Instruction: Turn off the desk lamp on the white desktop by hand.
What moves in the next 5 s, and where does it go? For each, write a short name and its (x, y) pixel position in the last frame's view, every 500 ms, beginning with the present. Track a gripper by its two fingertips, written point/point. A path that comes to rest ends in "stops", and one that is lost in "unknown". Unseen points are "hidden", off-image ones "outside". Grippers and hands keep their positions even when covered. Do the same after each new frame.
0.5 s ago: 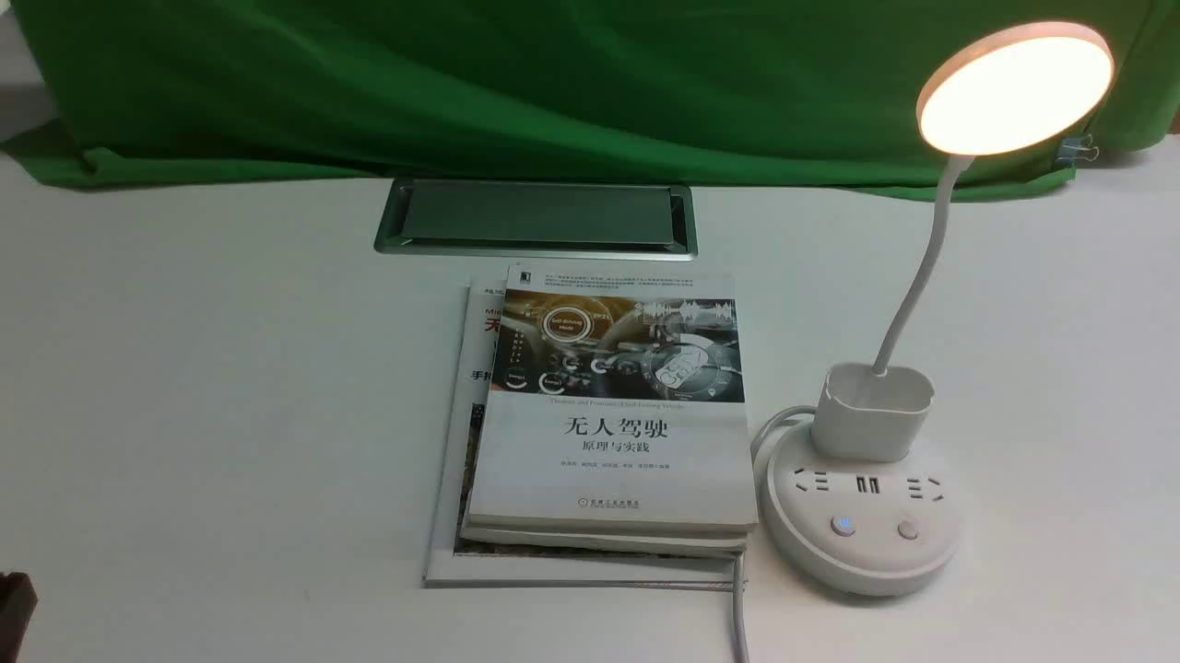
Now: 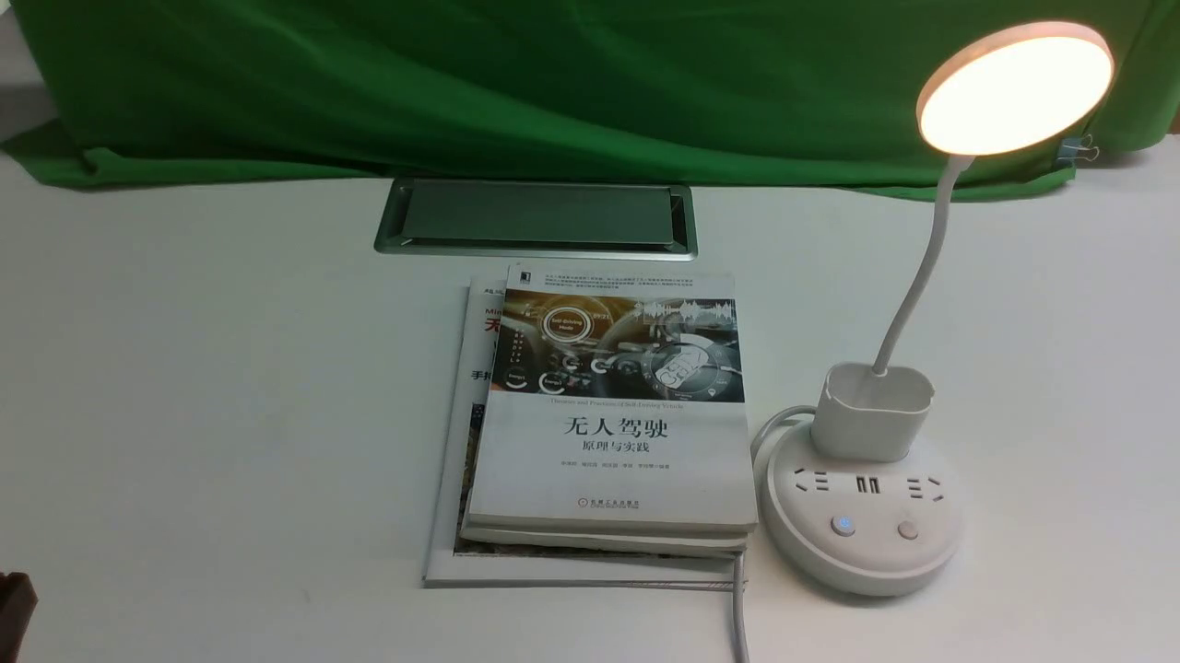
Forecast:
robot's right gripper: outside outside outside outside (962, 523)/(969, 522) (906, 503)/(912, 502) (899, 514)/(903, 513) (901, 479)/(905, 478) (906, 515)/(911, 514) (915, 486)/(920, 485) (907, 521)/(912, 520)

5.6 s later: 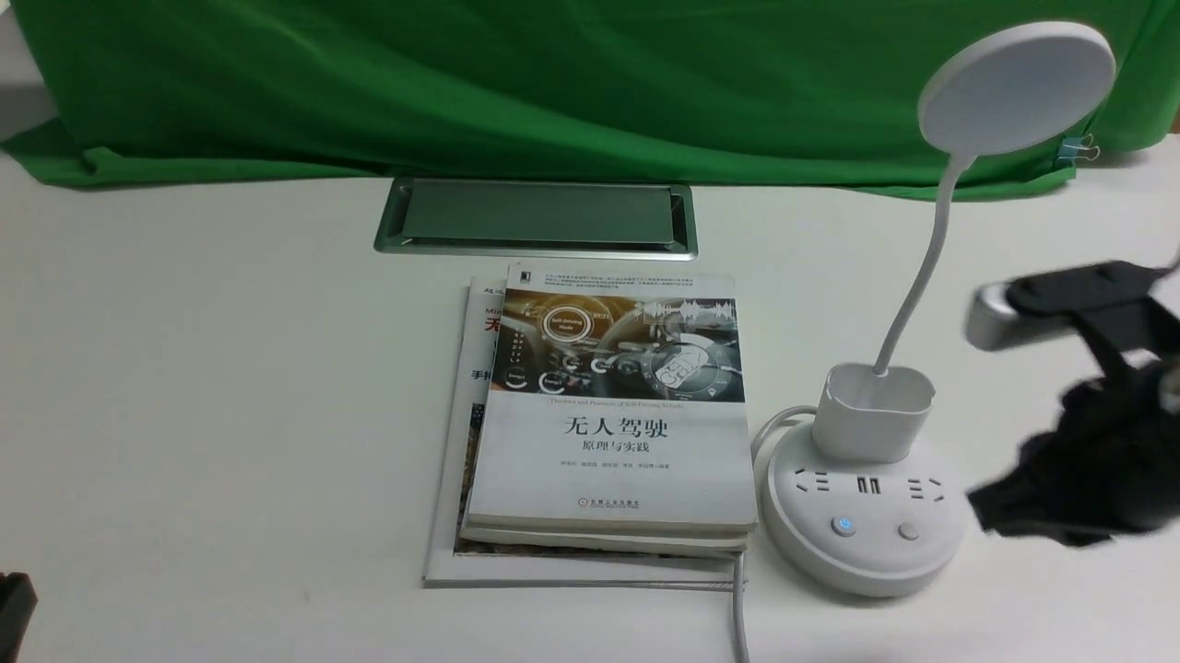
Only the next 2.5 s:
robot's right gripper: (1008, 515)/(1013, 514) (1130, 482)/(1137, 480) outside outside stops

